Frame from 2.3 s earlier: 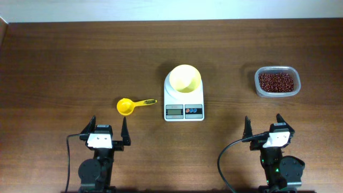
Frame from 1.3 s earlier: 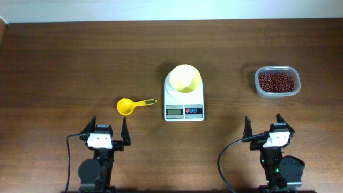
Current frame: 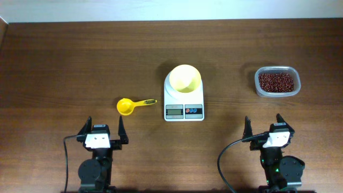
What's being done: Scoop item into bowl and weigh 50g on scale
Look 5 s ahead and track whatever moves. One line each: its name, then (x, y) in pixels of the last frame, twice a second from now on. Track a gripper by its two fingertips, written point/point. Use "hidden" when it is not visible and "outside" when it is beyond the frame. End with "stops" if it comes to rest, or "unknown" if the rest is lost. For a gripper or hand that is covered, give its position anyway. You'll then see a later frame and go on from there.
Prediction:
robot's left gripper: (91, 118)/(120, 117) (91, 117)/(120, 114) (89, 113)/(118, 111) (90, 102)/(119, 99) (103, 100)/(130, 100) (110, 109)/(135, 109) (109, 96)/(134, 95) (108, 101)/(128, 89) (108, 123)/(117, 103) (93, 112)/(106, 87) (108, 117)/(117, 95)

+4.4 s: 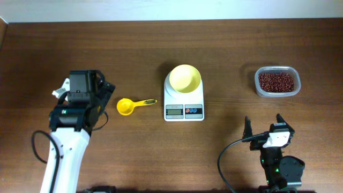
yellow measuring scoop: (133, 106) (133, 106) (133, 106) (133, 106) (133, 106) (135, 106) (128, 104) (128, 86) (134, 83) (139, 82) (155, 92)
robot's left gripper: (91, 112)/(105, 87) (105, 115)/(115, 93) (115, 118)/(120, 103) (125, 117)/(130, 106) (126, 117)/(129, 109) (125, 116)/(125, 116) (119, 112)/(119, 112) (115, 89)/(115, 89) (122, 87)/(122, 87) (128, 86)/(128, 86) (141, 96)/(141, 96)

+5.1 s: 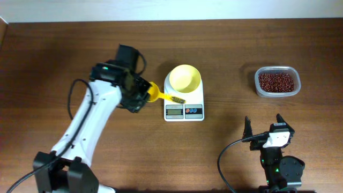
yellow measuring scoop: (159, 94) (172, 99) (176, 98) (175, 97) (173, 95) (166, 91) (177, 92) (185, 95) (185, 94) (186, 95) (189, 99)
robot's left gripper: (147, 101)/(147, 101) (161, 107)/(161, 107) (162, 103)/(162, 103) (162, 103)/(162, 103) (160, 101)/(160, 101) (150, 96)/(150, 96) (167, 95)/(167, 94) (174, 99)/(174, 98) (174, 98)/(175, 98) (177, 101)/(177, 100) (178, 102)/(178, 102)
robot's right gripper: (247, 117)/(276, 114) (246, 117)/(276, 114) (232, 123)/(250, 117) (235, 120)/(245, 120) (234, 113)/(247, 115) (213, 107)/(222, 112) (191, 110)/(200, 106) (195, 103)/(199, 104) (197, 100)/(199, 102) (191, 102)/(194, 102) (192, 102)/(194, 101)

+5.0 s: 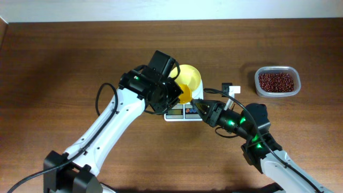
yellow measuring scoop: (189, 99) (188, 98) (188, 98) (188, 98) (188, 99) (188, 99) (188, 100) (190, 97) (199, 93) (223, 94) (247, 95)
robot's left gripper: (178, 102)/(178, 102) (177, 101)/(177, 101) (177, 101)/(177, 101) (176, 101)/(177, 101) (176, 101)/(176, 101) (172, 102)/(178, 98) (163, 108)/(186, 93) (165, 105)/(187, 89) (162, 79)/(189, 72) (157, 77)/(184, 70) (152, 76)/(180, 75)
robot's right gripper: (192, 102)/(194, 101) (192, 102)/(194, 101) (193, 102)/(194, 101) (193, 102)/(193, 102) (192, 103)/(193, 103) (192, 103)/(192, 103) (193, 104)/(193, 104) (194, 103)/(194, 103) (210, 89)/(210, 89) (242, 85)/(242, 85) (251, 99)/(251, 99)

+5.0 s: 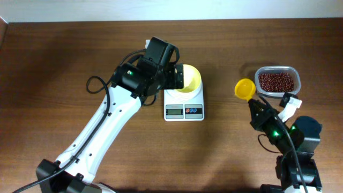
yellow measuring scoop: (249, 95) (252, 94) (256, 93) (257, 93) (256, 93) (256, 92) (256, 92) (257, 87) (260, 74) (262, 61) (243, 78)
robot's left gripper: (151, 77)/(180, 76) (187, 98)/(187, 98) (190, 111)/(190, 111) (188, 109)/(188, 109) (188, 109)/(188, 109) (188, 108)/(188, 108) (188, 109)/(188, 109) (188, 110)/(188, 110) (192, 108)/(192, 108) (140, 66)/(165, 76) (137, 65)/(164, 75)
robot's right gripper: (251, 100)/(251, 100) (253, 99)/(253, 99) (258, 98)/(258, 98) (259, 98)/(259, 98) (258, 97)/(258, 97) (258, 96)/(258, 96) (258, 96)/(258, 96) (258, 96)/(258, 96) (268, 83)/(268, 83) (266, 66)/(266, 66) (244, 83)/(244, 83)

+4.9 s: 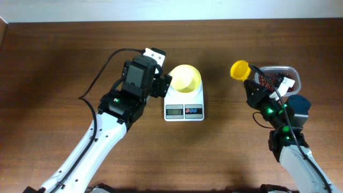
yellow measuring scoop: (244, 77) (235, 83) (228, 87) (230, 86) (232, 85) (233, 85) (232, 87) stops
robot's left gripper: (137, 65)/(164, 75) (141, 66)/(168, 77) (154, 69)/(179, 83) (157, 77)/(181, 91) (152, 88)/(170, 107) (151, 86)/(170, 105) (148, 86)/(167, 105) (147, 89)/(166, 108) (151, 96)/(167, 117) (150, 95)/(165, 118) (150, 95)/(165, 118)
robot's right gripper: (246, 81)/(246, 81) (238, 87)/(238, 87) (232, 91)/(232, 91) (234, 90)/(234, 90) (235, 89)/(235, 89) (236, 88)/(236, 89) (235, 91)/(236, 91) stops

